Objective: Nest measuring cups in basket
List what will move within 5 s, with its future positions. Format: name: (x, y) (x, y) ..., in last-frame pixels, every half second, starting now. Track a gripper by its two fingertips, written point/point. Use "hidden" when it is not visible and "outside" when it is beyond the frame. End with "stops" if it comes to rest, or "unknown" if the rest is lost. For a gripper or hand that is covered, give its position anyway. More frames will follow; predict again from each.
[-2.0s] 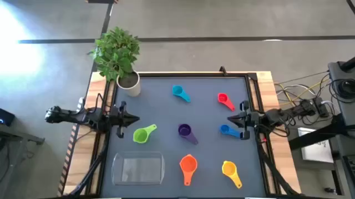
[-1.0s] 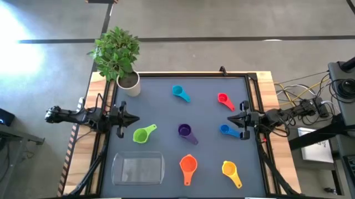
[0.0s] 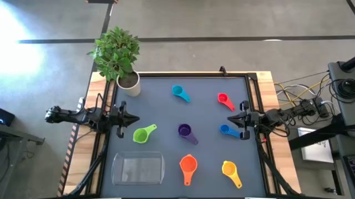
robot's left gripper: (140, 119)/(140, 119) (140, 119)/(140, 119) (140, 119)/(140, 119) (138, 117)/(138, 117) (138, 113)/(138, 113) (146, 116)/(147, 120) (149, 120)/(154, 128) (150, 124)/(155, 132) (148, 126)/(153, 133) (150, 128)/(153, 133) (159, 128)/(160, 132)

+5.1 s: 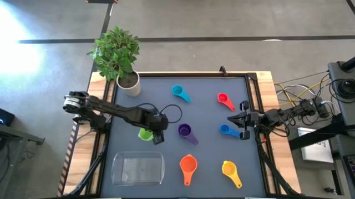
green measuring cup: (149, 133) (163, 134) (180, 150) hidden hidden hidden hidden (186, 162) stops
orange measuring cup: (188, 168) (188, 168) (188, 168) (188, 168) (187, 167) (185, 165) (183, 164) stops
robot's left gripper: (162, 127)/(163, 131) (178, 132)/(177, 137) (195, 155)/(192, 159) (202, 174)/(199, 177) (197, 171)/(193, 174) (197, 165)/(191, 172) (191, 164)/(186, 171) (188, 152)/(185, 159) (177, 133)/(176, 141) (177, 123)/(176, 131) (176, 124)/(175, 132)
robot's right gripper: (227, 119)/(227, 119) (227, 119)/(227, 119) (227, 120)/(227, 119) (227, 120)/(227, 120) (226, 120)/(226, 120) (226, 120)/(226, 120) (226, 120)/(226, 120) (226, 120)/(226, 120) (227, 118)/(227, 118) (228, 117)/(228, 117) (216, 121)/(216, 121)

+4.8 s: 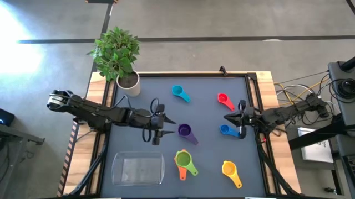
purple measuring cup: (187, 133) (187, 133) (187, 133) (187, 133) (187, 133) (183, 136) (183, 133) (184, 151) (185, 159) (184, 162) (184, 163)
robot's left gripper: (176, 124)/(175, 131) (173, 125)/(173, 131) (173, 123)/(174, 130) (179, 123)/(182, 128) (178, 125)/(182, 131) (180, 128)/(180, 128) (180, 122)/(180, 122) (180, 142)/(180, 142) (179, 150)/(179, 150) (177, 150)/(178, 151) (177, 150)/(180, 158)
robot's right gripper: (221, 119)/(221, 119) (211, 126)/(211, 126) (202, 131)/(203, 126) (203, 130)/(205, 123) (207, 132)/(208, 125) (210, 129)/(212, 122) (211, 129)/(212, 122) (211, 130)/(213, 123) (213, 131)/(213, 124) (213, 131)/(213, 124) (210, 134)/(211, 127)

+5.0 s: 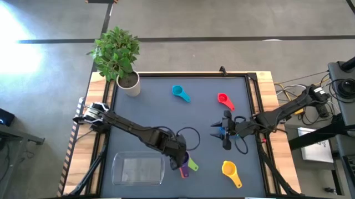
clear plastic basket: (138, 168) (138, 168) (138, 168) (139, 171) (139, 174) (141, 178) (140, 179) (140, 179) (140, 179) (139, 177) (132, 169)
robot's left gripper: (177, 150)/(180, 158) (177, 154)/(175, 163) (180, 156)/(177, 164) (183, 160)/(178, 168) (182, 161)/(177, 168) (183, 156)/(180, 162) (183, 158)/(180, 162) (165, 147)/(164, 153) (139, 157)/(141, 162) (136, 158)/(137, 164) (137, 154)/(137, 154)
robot's right gripper: (210, 134)/(211, 127) (203, 144)/(203, 136) (200, 149)/(200, 149) (196, 154)/(196, 154) (196, 154)/(196, 154) (198, 153)/(198, 152) stops

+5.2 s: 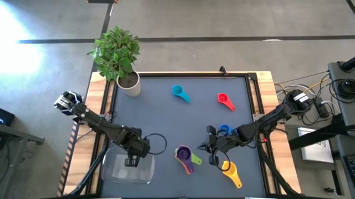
green measuring cup: (187, 155) (187, 155) (187, 155) (187, 154) (187, 150) (186, 147) (181, 135) (175, 122) (170, 118) stops
orange measuring cup: (184, 158) (184, 158) (184, 158) (184, 157) (184, 154) (185, 151) (181, 139) (175, 127) (171, 123) stops
purple measuring cup: (186, 158) (186, 158) (186, 158) (186, 157) (186, 153) (186, 150) (184, 144) hidden (172, 120) stops
robot's left gripper: (138, 152)/(138, 152) (140, 151)/(140, 151) (142, 142)/(142, 148) (167, 145)/(166, 152) (181, 154)/(178, 161) (181, 152)/(178, 159) (177, 141)/(177, 142) (174, 131)/(174, 131) (169, 129)/(170, 130) (171, 125)/(172, 131) (175, 126)/(176, 133)
robot's right gripper: (197, 148)/(197, 148) (197, 147)/(197, 147) (197, 147)/(197, 147) (200, 143)/(200, 143) (202, 142)/(202, 142) (202, 142)/(202, 142) (202, 141)/(202, 141) (205, 134)/(205, 134) (203, 126)/(203, 126) (209, 142)/(208, 139) (226, 162)/(226, 158)

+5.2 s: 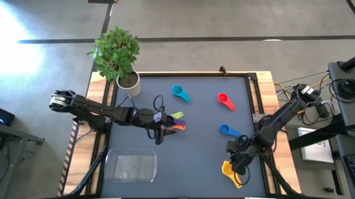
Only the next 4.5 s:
yellow measuring cup: (231, 173) (226, 166) (221, 159) (205, 143) (181, 122) (174, 119) (172, 121) stops
robot's left gripper: (176, 125)/(177, 132) (177, 125)/(177, 132) (172, 125)/(172, 132) (166, 119)/(166, 126) (162, 115)/(162, 122) (157, 112)/(157, 118) stops
robot's right gripper: (231, 165)/(231, 162) (233, 170)/(235, 167) (229, 164)/(229, 164) (195, 122)/(195, 122) (175, 111)/(175, 111) (169, 113)/(169, 113) (169, 115)/(169, 114) (179, 100)/(180, 95) (185, 95)/(186, 91) (182, 96)/(185, 89)

